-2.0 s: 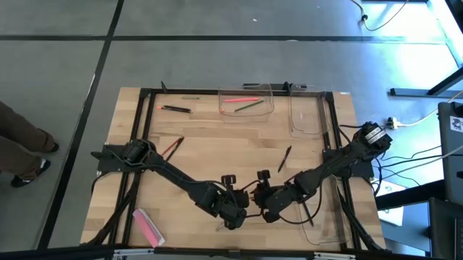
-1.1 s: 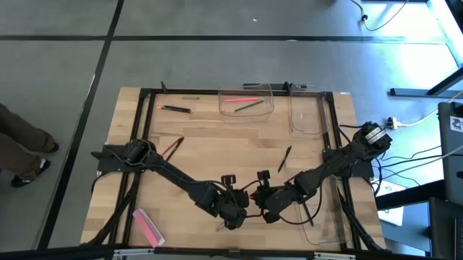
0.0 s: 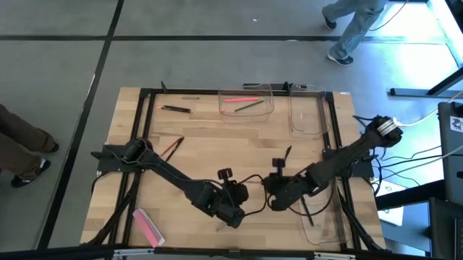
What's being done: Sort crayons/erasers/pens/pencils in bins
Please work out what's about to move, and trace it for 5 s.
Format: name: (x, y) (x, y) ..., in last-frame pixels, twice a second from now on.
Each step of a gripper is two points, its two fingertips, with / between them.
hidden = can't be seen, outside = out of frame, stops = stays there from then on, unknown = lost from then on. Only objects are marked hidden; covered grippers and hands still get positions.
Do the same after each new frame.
robot's left gripper: (242, 185)/(244, 189) (241, 183)/(242, 187) (240, 180)/(242, 185) (240, 180)/(242, 185) (242, 176)/(243, 180) (242, 176)/(243, 180) (242, 176)/(243, 180) (242, 176)/(243, 180) (242, 176)/(243, 181) (224, 163)/(227, 166) (208, 151)/(210, 154)
robot's right gripper: (262, 182)/(262, 180) (279, 149)/(280, 148) (308, 122)/(310, 121) (312, 120)/(314, 119) (307, 122)/(309, 121) (299, 125)/(300, 124) (297, 127)/(299, 126) (295, 127)/(300, 125) (293, 122)/(298, 119) (295, 114)/(300, 110) (285, 136)/(289, 131)

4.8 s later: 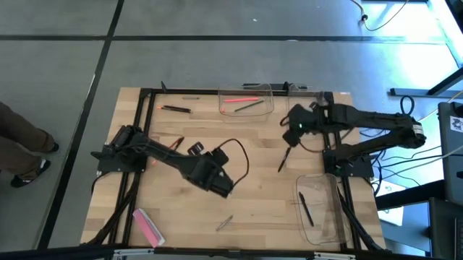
robot's left gripper: (213, 158)/(216, 161) (199, 143)/(201, 146) (192, 138)/(195, 141) (188, 139)/(191, 142) (188, 133)/(191, 135) (184, 136)/(187, 138) (184, 135)/(187, 137) (184, 138)/(187, 140) (183, 140)/(185, 141) (184, 141)/(184, 141) (193, 138)/(193, 138)
robot's right gripper: (289, 127)/(293, 122) (285, 150)/(288, 144) (286, 159)/(288, 153) (284, 162)/(286, 156) (283, 159)/(285, 152) stops

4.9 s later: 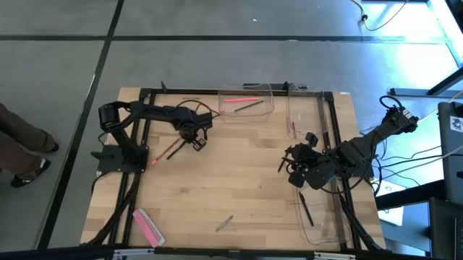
black pen: (178, 148) (203, 140) (221, 140) (234, 141) hidden hidden hidden hidden hidden hidden hidden
robot's left gripper: (190, 139)/(190, 139) (214, 132)/(214, 132) (236, 131)/(236, 131) (244, 138)/(244, 138) (242, 143)/(242, 143) (244, 150)/(244, 150) (250, 150)/(250, 150) (257, 152)/(257, 152) (264, 155)/(264, 155) stops
robot's right gripper: (283, 158)/(285, 152) (283, 158)/(285, 152) (282, 158)/(285, 152) (274, 157)/(276, 151) (260, 149)/(263, 143) (253, 160)/(253, 153) (253, 162)/(253, 151) (253, 162)/(253, 150) (253, 162)/(253, 150) (253, 162)/(253, 151) (253, 160)/(253, 154)

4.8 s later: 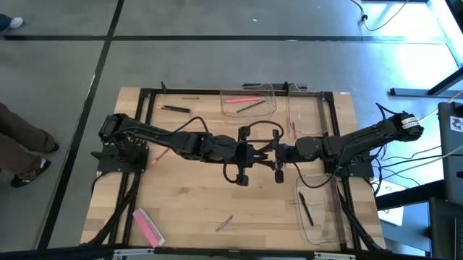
black pen: hidden hidden hidden hidden (282, 155) (296, 171) (318, 197) (320, 205) stops
robot's left gripper: (267, 157)/(267, 157) (267, 157)/(267, 157) (267, 153)/(267, 155) (262, 153)/(262, 158) (248, 150)/(248, 155) (242, 150)/(243, 155) (240, 151)/(240, 156) (239, 162)/(239, 167) stops
robot's right gripper: (253, 161)/(253, 153) (253, 159)/(253, 155) (253, 158)/(253, 155) (254, 157)/(254, 154) (271, 153)/(272, 150) (294, 173)/(295, 171) (315, 199)/(317, 197) (313, 210)/(315, 209) (314, 208)/(316, 207) (313, 209)/(316, 208) (311, 211)/(315, 209)

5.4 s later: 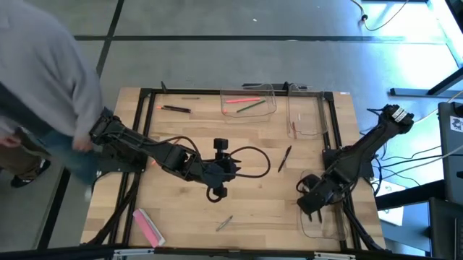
robot's left gripper: (240, 162)/(240, 167) (225, 151)/(226, 156) (192, 138)/(195, 142) (177, 140)/(181, 142) (172, 140)/(176, 142) (172, 143)/(175, 145) (171, 143)/(175, 145) (170, 145)/(173, 147) (172, 149)/(175, 151) stops
robot's right gripper: (313, 210)/(317, 207) (305, 186)/(309, 183) (297, 177)/(300, 173) stops

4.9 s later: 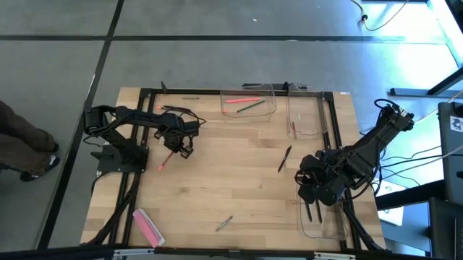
red pencil with orange eraser cap: (171, 155) (187, 154) (203, 153) (229, 147) (241, 155) (243, 158) (246, 161) stops
robot's left gripper: (175, 150)/(175, 150) (187, 151)/(187, 151) (209, 149)/(209, 149) (231, 146)/(231, 146) (243, 154)/(243, 154) (248, 164)/(248, 164) stops
robot's right gripper: (295, 178)/(297, 173) (295, 178)/(297, 173) (293, 174)/(295, 169) (282, 176)/(283, 170) (270, 181)/(271, 175) (263, 178)/(263, 172) (248, 176)/(249, 166) (241, 172)/(242, 163) (238, 172)/(239, 162) stops

